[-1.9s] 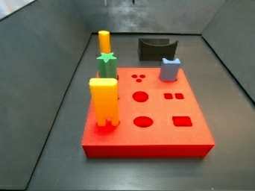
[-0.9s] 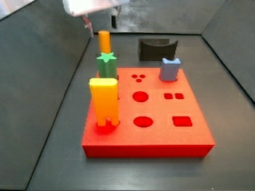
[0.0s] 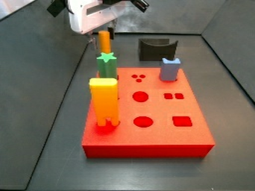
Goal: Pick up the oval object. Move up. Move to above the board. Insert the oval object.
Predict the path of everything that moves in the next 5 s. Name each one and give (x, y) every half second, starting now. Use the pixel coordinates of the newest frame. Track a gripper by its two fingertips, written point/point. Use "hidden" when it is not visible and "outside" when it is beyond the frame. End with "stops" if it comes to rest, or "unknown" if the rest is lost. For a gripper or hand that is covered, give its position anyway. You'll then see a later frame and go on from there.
orange oval peg: (105, 45) (105, 45) (104, 44) (103, 39) (100, 30) (96, 13) (93, 5) (92, 1) stops
gripper: (111, 40)/(96, 50) (108, 43)/(101, 47) (106, 42)/(100, 46) (105, 40)/(98, 44) (103, 25)/(96, 29) (98, 6)/(90, 10) outside outside stops

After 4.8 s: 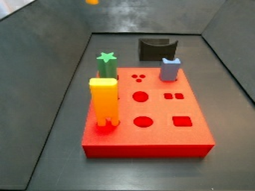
orange oval peg: (92, 1) (92, 1) (92, 1) (93, 1) (95, 1) (96, 0) hidden hidden hidden hidden (148, 4)

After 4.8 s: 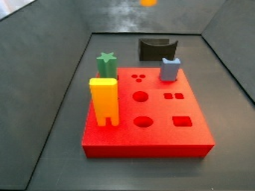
orange oval peg: (148, 2) (147, 7) (145, 12) (149, 23) (159, 44) (155, 69) (151, 86) (146, 93) (147, 96) (147, 100) hidden
gripper: outside outside outside (160, 9)/(153, 3) (172, 52)/(170, 41) (170, 81)/(169, 67) (155, 95)/(158, 81) (151, 100)/(155, 87) (149, 105)/(153, 91) (149, 107)/(153, 93) (152, 113)/(155, 99)

